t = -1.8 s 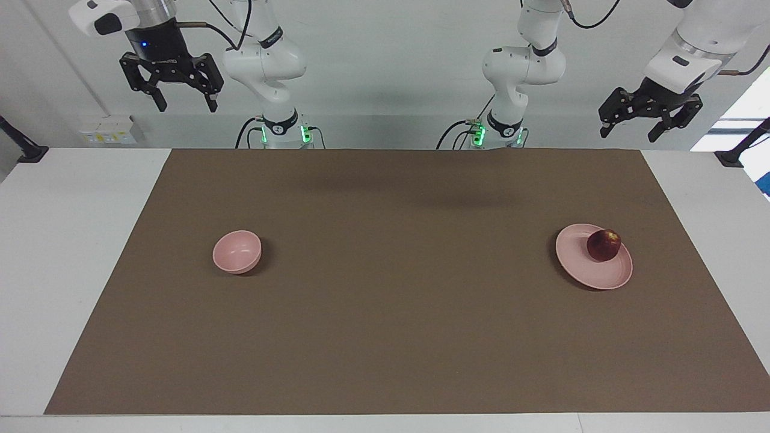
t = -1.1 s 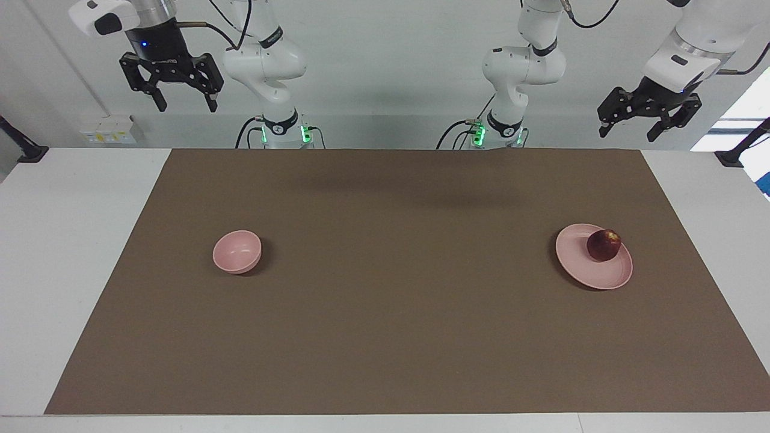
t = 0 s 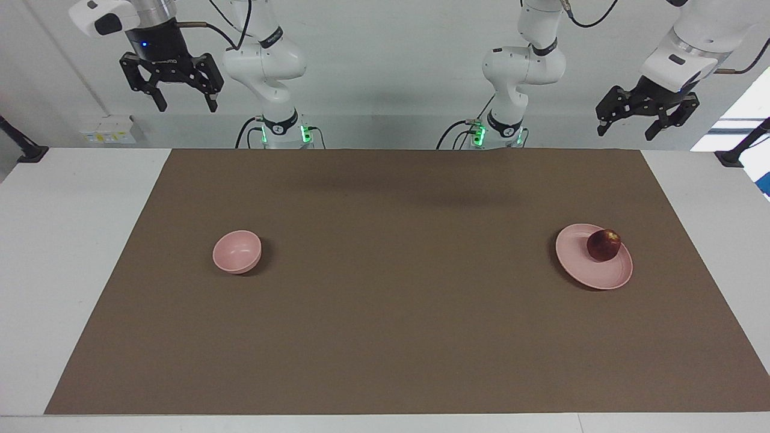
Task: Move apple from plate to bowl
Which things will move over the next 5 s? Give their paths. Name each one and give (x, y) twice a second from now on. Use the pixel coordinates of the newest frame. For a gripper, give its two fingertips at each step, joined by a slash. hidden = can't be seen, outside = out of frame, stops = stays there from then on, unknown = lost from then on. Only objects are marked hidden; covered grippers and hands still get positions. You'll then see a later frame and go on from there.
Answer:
dark red apple: (604, 245) (604, 245) (604, 245) (604, 245) (604, 245) (604, 245) (603, 246) (592, 242) (551, 229) (490, 221) (451, 215)
robot's left gripper: (602, 133)/(647, 137) (604, 136)/(649, 141) (601, 147)/(644, 153) (598, 181)/(638, 189) (597, 203)/(634, 213) (595, 233)/(630, 241) (595, 241)/(622, 247) (587, 240)/(611, 247) (542, 223)/(565, 231) (480, 215)/(500, 223) (446, 210)/(462, 218)
robot's right gripper: (165, 108)/(212, 109) (165, 108)/(212, 109) (166, 109)/(212, 109) (164, 107)/(210, 108) (180, 124)/(224, 124) (233, 172)/(275, 171) (266, 202)/(305, 202) (289, 206)/(323, 209) (325, 200)/(349, 211) (362, 197)/(374, 217) (383, 197)/(391, 222)

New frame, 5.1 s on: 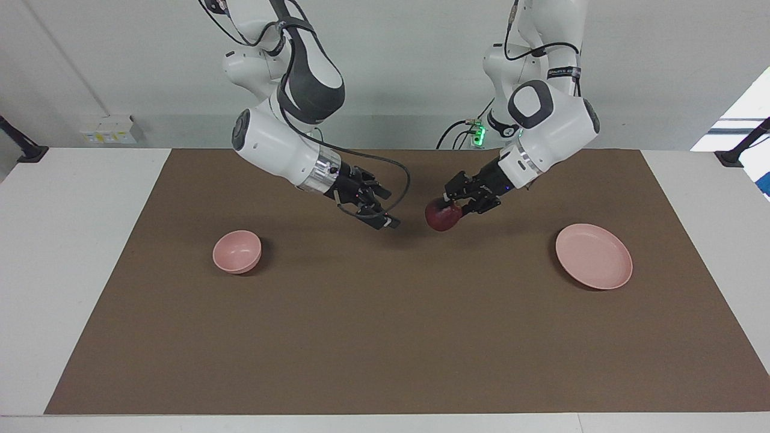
dark red apple: (443, 214) (432, 208) (426, 206) (427, 206) (427, 206) (427, 206) (425, 205) (408, 200) (372, 204) (315, 205) (246, 224)
robot's left gripper: (439, 207)/(455, 216) (429, 198)/(445, 208) (422, 198)/(438, 208) (422, 198)/(438, 208) (421, 198)/(437, 207) (421, 198)/(436, 207) (420, 197)/(437, 207) (419, 191)/(442, 205) (445, 193)/(472, 205) (508, 190)/(544, 197) (560, 155)/(603, 161)
robot's right gripper: (388, 197)/(396, 223) (400, 196)/(409, 224) (408, 191)/(417, 218) (414, 190)/(423, 216) (418, 189)/(428, 214) (421, 193)/(428, 214) (420, 192)/(428, 212) (400, 187)/(410, 206) (369, 194)/(380, 212) (304, 196)/(322, 208) (224, 217)/(250, 222)

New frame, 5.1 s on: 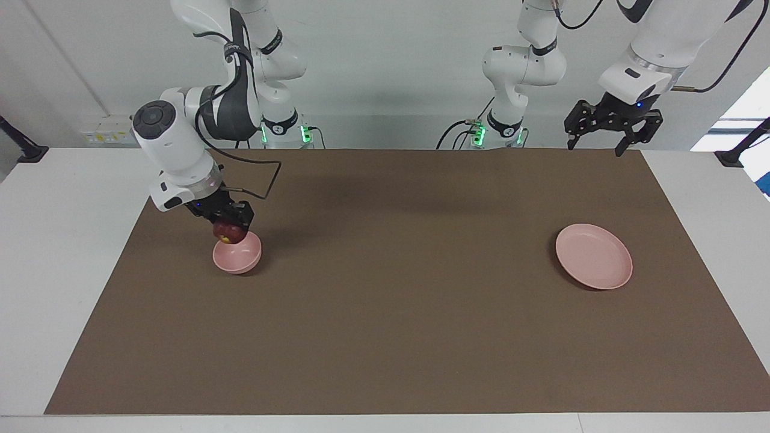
dark red apple: (230, 229) (230, 245) (232, 249) (235, 251) stops
robot's left gripper: (572, 147)/(616, 153) (604, 135)/(650, 140) (607, 134)/(653, 138) (608, 132)/(653, 136) (608, 132)/(653, 136) (608, 132)/(653, 136) (607, 132)/(653, 136) (607, 132)/(653, 136) (605, 131)/(651, 136) (603, 131)/(648, 136) (598, 131)/(643, 135)
robot's right gripper: (219, 223)/(246, 227) (217, 240)/(244, 242) (221, 242)/(248, 245) (223, 245)/(250, 247) (214, 246)/(248, 248) (195, 207)/(233, 210) (173, 142)/(215, 145) (160, 115)/(204, 119) (163, 114)/(206, 118) stops

